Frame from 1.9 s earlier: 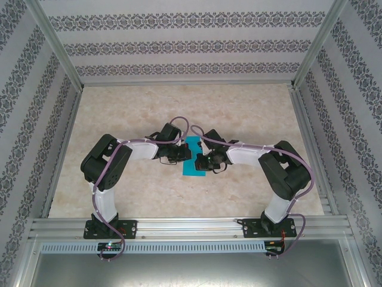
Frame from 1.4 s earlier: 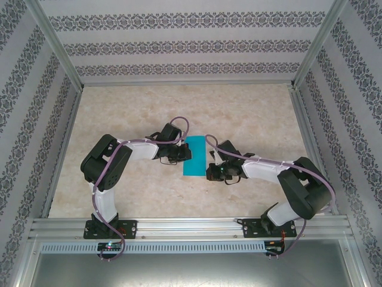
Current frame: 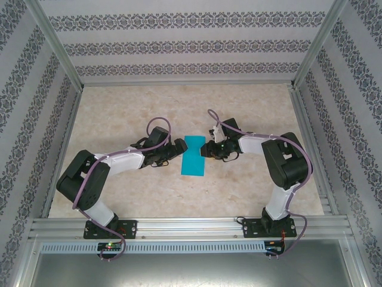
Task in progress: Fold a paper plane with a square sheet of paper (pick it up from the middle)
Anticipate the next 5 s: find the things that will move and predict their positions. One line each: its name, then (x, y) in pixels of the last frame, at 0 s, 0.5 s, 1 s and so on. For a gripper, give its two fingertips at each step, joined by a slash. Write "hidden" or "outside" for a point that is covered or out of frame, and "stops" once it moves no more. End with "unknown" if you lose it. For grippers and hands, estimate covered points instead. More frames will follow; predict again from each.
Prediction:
turquoise paper sheet: (193, 156) (193, 155) (193, 155) (193, 154) (191, 153) (182, 147) (172, 142) (151, 137) (153, 149) (161, 152) (169, 152)
robot's left gripper: (168, 158)/(184, 148) (175, 159)/(191, 150) (184, 159)/(195, 152) (188, 157)/(195, 151) (192, 157)/(195, 154) (194, 154)/(195, 153) (177, 134)/(178, 134) (153, 137)/(153, 137) (164, 150)/(164, 151) (175, 155)/(179, 155) (176, 156)/(186, 156)
robot's right gripper: (201, 155)/(205, 156) (201, 156)/(202, 156) (202, 154)/(202, 154) (204, 153)/(204, 153) (203, 153)/(205, 154) (211, 145)/(222, 147) (219, 142)/(236, 145) (221, 141)/(238, 145) (227, 139)/(245, 144) (228, 140)/(245, 147) (226, 143)/(243, 149)

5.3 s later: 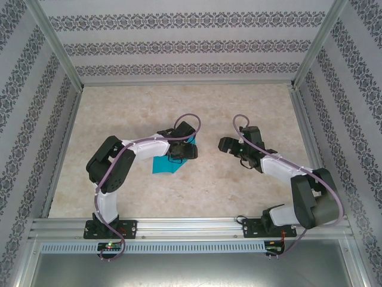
turquoise paper sheet: (173, 152) (176, 154) (177, 155) (177, 155) (177, 155) (177, 155) (180, 154) (186, 153) (191, 154) stops
robot's left gripper: (183, 156)/(194, 155) (186, 158)/(190, 157) (186, 159)/(189, 158) (157, 158)/(176, 152) (154, 166)/(173, 159) (155, 167)/(174, 161) (164, 166)/(183, 160) (176, 160)/(193, 155) (189, 155)/(203, 151) (185, 147)/(197, 142) (157, 159)/(170, 151)
robot's right gripper: (222, 143)/(237, 149) (200, 144)/(202, 145) (196, 153)/(197, 153) (197, 153)/(197, 153) (197, 153)/(197, 153) (197, 153)/(197, 153) (197, 153)/(197, 153) (197, 153)/(198, 153) (208, 147)/(209, 147) (203, 144)/(204, 144) (181, 160)/(181, 160)

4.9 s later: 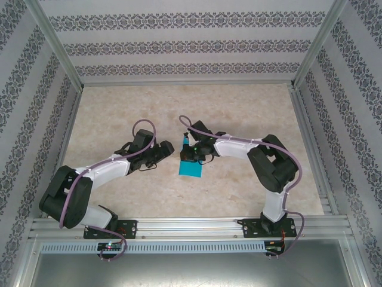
turquoise paper sheet: (192, 156) (194, 157) (198, 161) (198, 162) (197, 162) (197, 162) (197, 162) (197, 162) (197, 162) (197, 162) (193, 161)
robot's left gripper: (159, 158)/(172, 150) (161, 159)/(170, 153) (184, 155)/(186, 155) (192, 161)/(193, 161) (190, 163)/(190, 163) (190, 163)/(190, 163) (190, 163)/(190, 163) (190, 163)/(190, 163) (190, 163)/(190, 163) (189, 163)/(190, 163) (185, 162)/(185, 162)
robot's right gripper: (183, 159)/(183, 159) (187, 167)/(187, 167) (197, 161)/(202, 161) (210, 158)/(220, 162) (209, 167)/(216, 171) (208, 175)/(215, 177) (207, 175)/(212, 177) (205, 170)/(211, 172) (205, 164)/(210, 165) (204, 165)/(209, 166) (207, 170)/(214, 172)

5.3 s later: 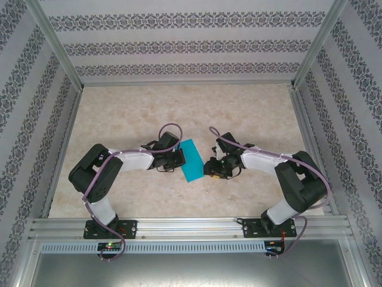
robot's left gripper: (183, 162)/(183, 162) (183, 163)/(183, 162) (184, 162)/(184, 162) (184, 162)/(184, 162) (184, 162)/(184, 162) (184, 162)/(184, 162) (184, 161)/(184, 161) (180, 158)/(181, 158) (182, 157)/(182, 157) (183, 157)/(183, 157) (180, 152)/(182, 152)
robot's right gripper: (205, 174)/(211, 176) (201, 171)/(206, 172) (192, 163)/(199, 166) (188, 154)/(196, 159) (191, 158)/(197, 162) (201, 167)/(203, 168) (202, 169)/(202, 169) (199, 168)/(201, 170) (201, 169)/(201, 169) (194, 162)/(194, 162) (192, 163)/(193, 163)

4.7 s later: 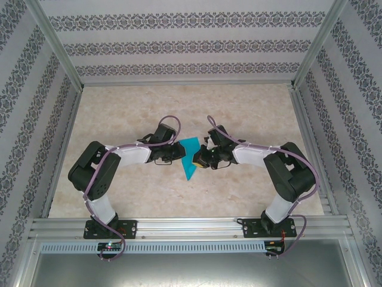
robot's left gripper: (181, 155)/(184, 154) (181, 153)/(182, 152) (182, 152)/(183, 151) (183, 152)/(184, 151) (184, 151)/(184, 151) (184, 151)/(184, 151) (184, 151)/(184, 151) (184, 151)/(185, 151) (184, 151)/(185, 151) (180, 151)/(183, 150) (173, 152)/(177, 150)

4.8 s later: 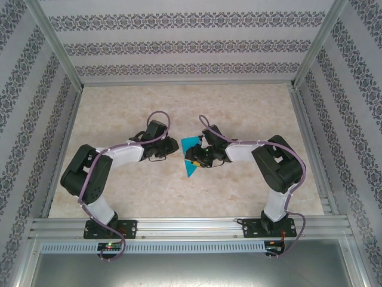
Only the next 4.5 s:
robot's left gripper: (172, 149)/(177, 147) (181, 154)/(182, 154) (188, 160)/(188, 160) (187, 160)/(188, 160) (187, 160)/(187, 160) (187, 159)/(187, 159) (186, 157)/(187, 157) stops
robot's right gripper: (186, 159)/(192, 162) (192, 162)/(193, 163) (192, 163)/(192, 163) (192, 162)/(192, 162) (198, 157)/(198, 157) (207, 151)/(207, 151) (196, 156)/(196, 156) (199, 159)/(199, 159) (198, 153)/(198, 153) (201, 155)/(201, 155)

